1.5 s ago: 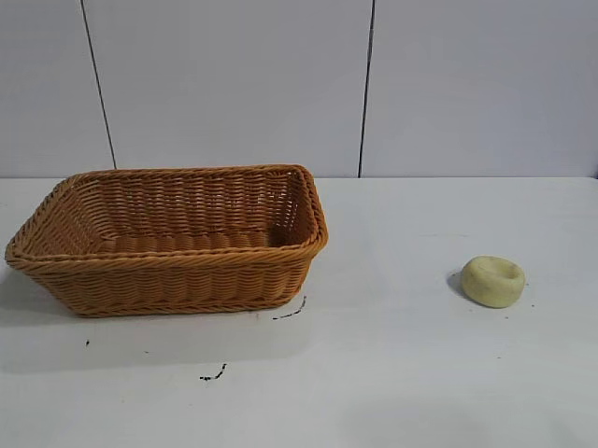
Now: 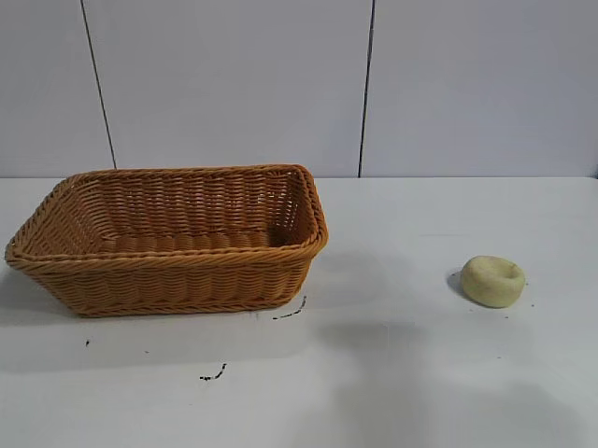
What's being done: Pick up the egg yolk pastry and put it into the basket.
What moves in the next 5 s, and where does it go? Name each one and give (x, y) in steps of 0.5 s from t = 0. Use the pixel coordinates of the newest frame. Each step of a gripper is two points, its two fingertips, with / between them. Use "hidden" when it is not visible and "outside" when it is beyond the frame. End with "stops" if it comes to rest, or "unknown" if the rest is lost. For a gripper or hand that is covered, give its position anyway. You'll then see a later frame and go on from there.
pale yellow egg yolk pastry: (492, 281) (492, 281) (492, 281) (492, 281) (495, 281) (501, 245) (493, 149) (418, 119) (295, 175) (186, 226) (185, 235)
black robot gripper: outside (517, 181)/(596, 181) (481, 203)/(577, 203) (474, 255)/(565, 253) (475, 289)/(543, 287) (490, 258)/(533, 250) (487, 162)/(522, 147) (411, 131)/(445, 118) (289, 189)/(318, 175) (178, 235)/(210, 221) (160, 199)/(239, 176)

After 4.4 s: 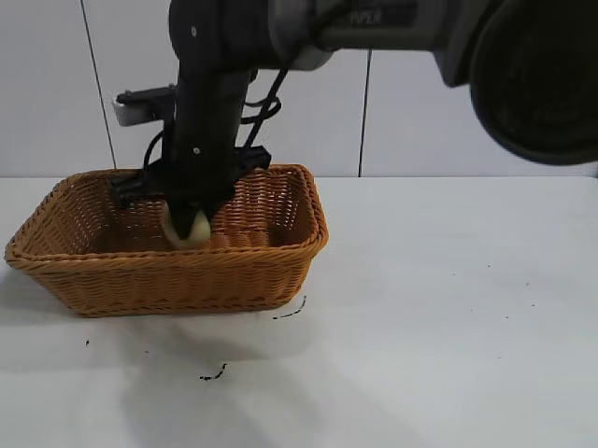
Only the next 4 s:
black robot gripper: (182, 239)/(207, 226) (150, 208)/(227, 184) (286, 120)/(358, 109) (440, 116)/(517, 112) (491, 97)/(568, 94) (521, 84)/(596, 82) outside outside outside

